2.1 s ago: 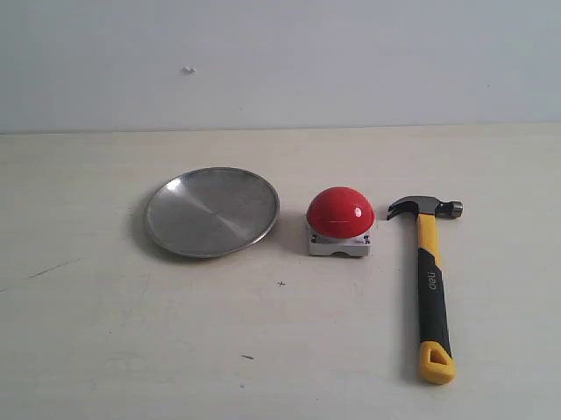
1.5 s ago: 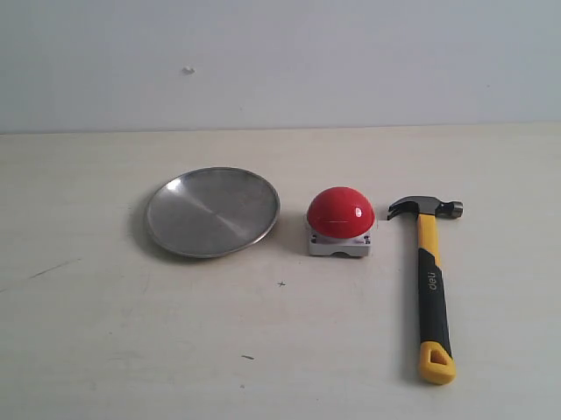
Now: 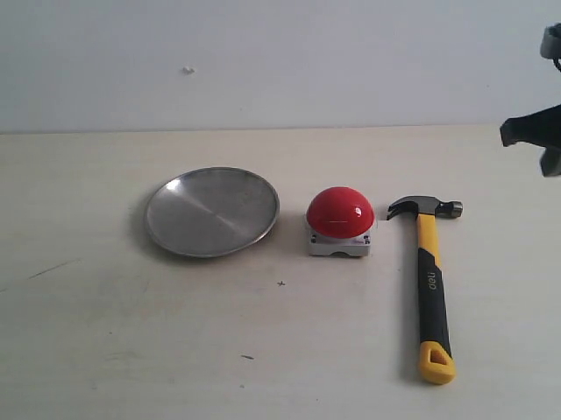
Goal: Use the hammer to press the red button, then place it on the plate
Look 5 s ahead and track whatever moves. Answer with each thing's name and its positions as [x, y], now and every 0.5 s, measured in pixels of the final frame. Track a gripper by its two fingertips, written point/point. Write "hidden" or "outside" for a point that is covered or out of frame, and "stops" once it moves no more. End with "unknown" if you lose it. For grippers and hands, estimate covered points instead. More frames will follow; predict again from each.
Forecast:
black and yellow claw hammer: [430, 284] [430, 284] [430, 284] [430, 284] [429, 277] [428, 269] [479, 233] [559, 157] hidden [542, 154] [525, 161]
robot's left gripper: outside outside outside outside outside outside outside outside outside [69, 148]/[75, 143] [363, 188]/[396, 199]
robot's right gripper: [546, 166]/[546, 166] [478, 221]/[479, 221] [409, 217]/[448, 224] [410, 235]/[447, 240] [410, 244]/[444, 248] [406, 231]/[429, 233] [450, 181]/[476, 183] [555, 31]/outside outside [525, 39]/[555, 49] [490, 89]/[519, 97]

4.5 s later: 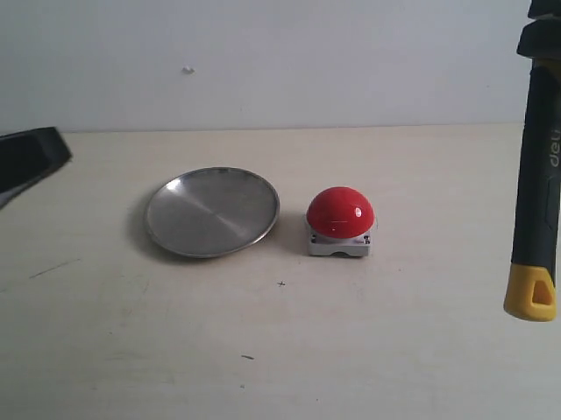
black and yellow claw hammer: [542, 154] [525, 161] [510, 167] [506, 167] [484, 158] [450, 143] [416, 127] [356, 119] [305, 129] [308, 133] [296, 144]
robot's left gripper: [69, 148]/[75, 143] [363, 188]/[396, 199] [490, 206]/[553, 225] [495, 227]/[525, 236] [492, 227]/[522, 236] [483, 225]/[511, 233] [388, 175]/[411, 180] [322, 161]/[346, 169] [274, 170]/[297, 181] [274, 172]/[296, 183] [266, 181]/[288, 192]
robot's right gripper: [525, 39]/[555, 49] [490, 89]/[519, 97] [489, 86]/[518, 94] [489, 89]/[518, 96] [487, 94]/[516, 102] [489, 92]/[519, 100] [538, 79]/outside outside outside outside outside

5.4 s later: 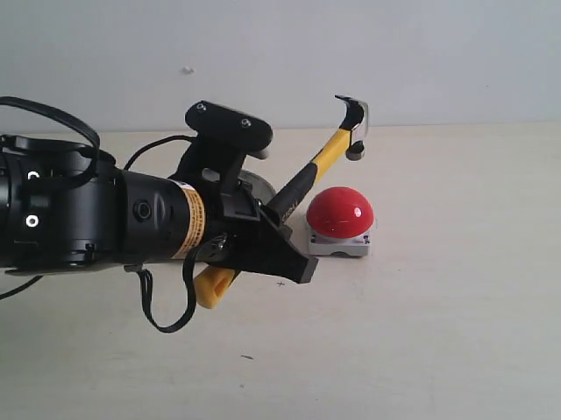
black and yellow claw hammer: [290, 199] [283, 183] [264, 156] [241, 128] [199, 109] [149, 121] [154, 156] [187, 184] [209, 198] [209, 206] [210, 207]
robot's left gripper: [263, 226]/[284, 236] [254, 244]/[274, 254] [266, 217]/[287, 227] [238, 222]/[260, 232] [171, 151]/[196, 155] [163, 140]/[175, 131] [165, 194]/[173, 182] [185, 221]/[194, 211] [206, 226]/[218, 220] [205, 235]/[217, 228] [206, 237]/[219, 229]

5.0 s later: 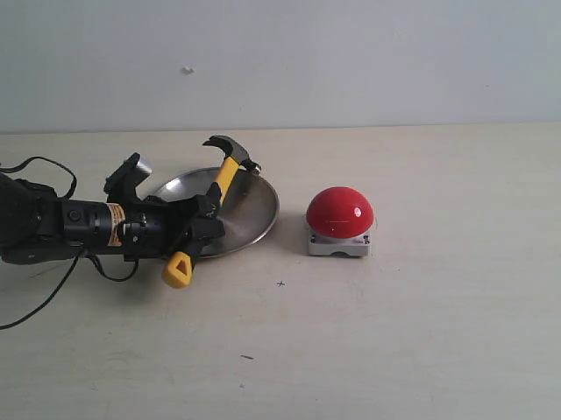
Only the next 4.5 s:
robot's left gripper: [206, 237]/[219, 229] [195, 224]/[217, 211] [165, 197]/[165, 197] [91, 131]/[92, 131] outside outside outside outside outside outside

